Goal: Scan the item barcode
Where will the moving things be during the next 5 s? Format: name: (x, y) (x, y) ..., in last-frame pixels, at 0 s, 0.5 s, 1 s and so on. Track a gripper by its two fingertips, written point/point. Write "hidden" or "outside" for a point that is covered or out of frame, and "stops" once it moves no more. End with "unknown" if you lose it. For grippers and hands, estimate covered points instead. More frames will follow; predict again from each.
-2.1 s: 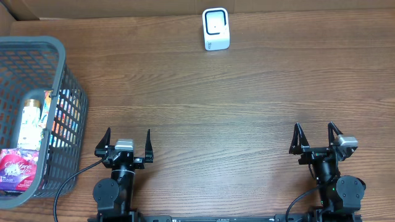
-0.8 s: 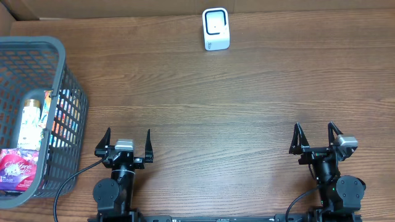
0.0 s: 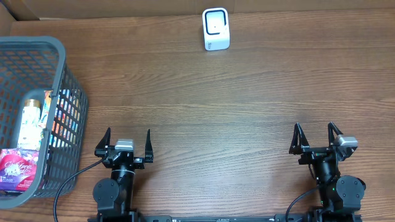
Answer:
yellow snack bag: (58, 119) (58, 119) (58, 119) (58, 119) (58, 119) (58, 119) (58, 119) (58, 119) (57, 122) (53, 130) (42, 150)
robot's left gripper: (111, 129)/(145, 130) (116, 125)/(151, 130) (135, 128)/(167, 142) (114, 118)/(152, 127) (86, 71)/(128, 74) outside/(10, 81) outside/(7, 118) (17, 172)/(26, 140) (27, 176)/(36, 148) (35, 164)/(35, 164) outside

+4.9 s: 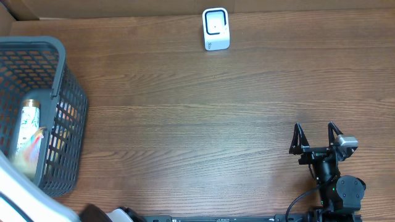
pink and purple packet: hidden (0, 113) (135, 91) (170, 122) (175, 132) stops
yellow snack bag: (41, 148) (48, 159) (48, 159) (48, 159) (48, 159) (48, 159) (48, 159) (49, 161) (49, 164) (36, 147) (20, 126)
small orange pack: (67, 110) (69, 102) (69, 102) (69, 102) (69, 102) (69, 102) (69, 102) (73, 103) stops
robot's left gripper: outside outside (145, 87)/(146, 86) (177, 132)/(178, 132) (139, 83)/(177, 76) outside (24, 157)/(43, 126) (29, 148)/(58, 129) (42, 152)/(72, 142) (55, 149)/(55, 148) (10, 105)/(10, 105)

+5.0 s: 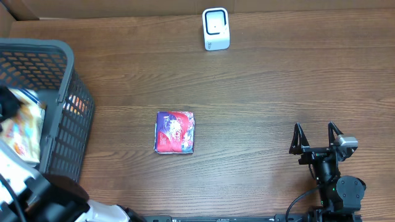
yellow snack bag: (20, 126) (75, 85) (199, 112) (214, 126) (226, 127) stops
robot's left gripper: (10, 105)/(10, 105) (93, 69)/(93, 69) (209, 103)/(209, 103) (202, 104)/(226, 117) (87, 49)/(139, 52) outside/(29, 84) (9, 135)/(33, 111) (31, 142)/(58, 126) (37, 141)/(62, 125) (36, 138)/(62, 126) (26, 135)/(54, 131)

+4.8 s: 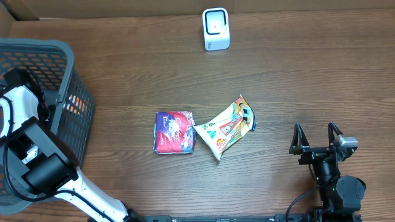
grey plastic basket: (39, 124) (39, 124) (40, 123) (40, 121) (41, 112) (43, 98) stops
white tube with gold cap: (30, 134) (32, 134) (35, 129) (38, 124) (45, 118) (52, 112) (49, 115) (44, 118) (40, 118) (36, 118) (35, 119)
small orange pack: (75, 104) (75, 104) (76, 104) (76, 104) (79, 99) (83, 90) stops
robot's left gripper: (31, 136)/(59, 128) (13, 139)/(42, 137) (25, 142)/(29, 142) (31, 138)/(31, 138) (57, 85)/(57, 85) (51, 88)/(52, 88) (30, 98)/(55, 88) (47, 140)/(68, 128) (29, 140)/(55, 121) (31, 132)/(52, 120) (39, 127)/(39, 127)

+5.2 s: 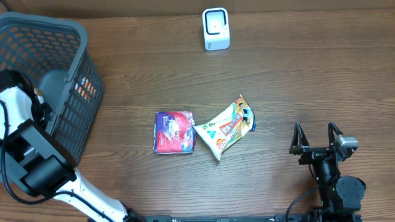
white tube with gold cap: (35, 120) (34, 131) (37, 128) (45, 132) (45, 134) (43, 126) (43, 89) (94, 73) (182, 107) (204, 125) (207, 124)
robot's left gripper: (42, 131)/(42, 131) (30, 116)/(30, 116) (17, 121)/(39, 107) (46, 146)/(70, 125) (53, 139)/(69, 124) (53, 135)/(54, 135) outside (113, 69)/(114, 69) (191, 109)/(192, 109) (202, 122)/(210, 125) (199, 83)/(229, 94)

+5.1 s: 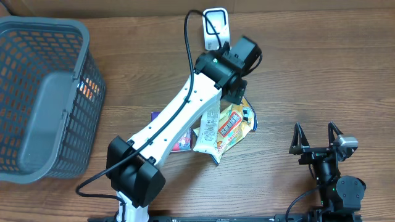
small orange pack: (88, 89) hidden (88, 89) (88, 89) (88, 89) (88, 89) (88, 90) (88, 90) (89, 91) (89, 94) (88, 97)
robot's left gripper: (200, 77)/(230, 89) (97, 46)/(137, 42) (19, 73)/(51, 47) (21, 79)/(51, 56) (51, 85)/(75, 64) (67, 98)/(87, 78) (68, 95)/(88, 75) (71, 95)/(90, 75) (76, 99)/(94, 79) (78, 101)/(92, 85) (77, 102)/(88, 92)

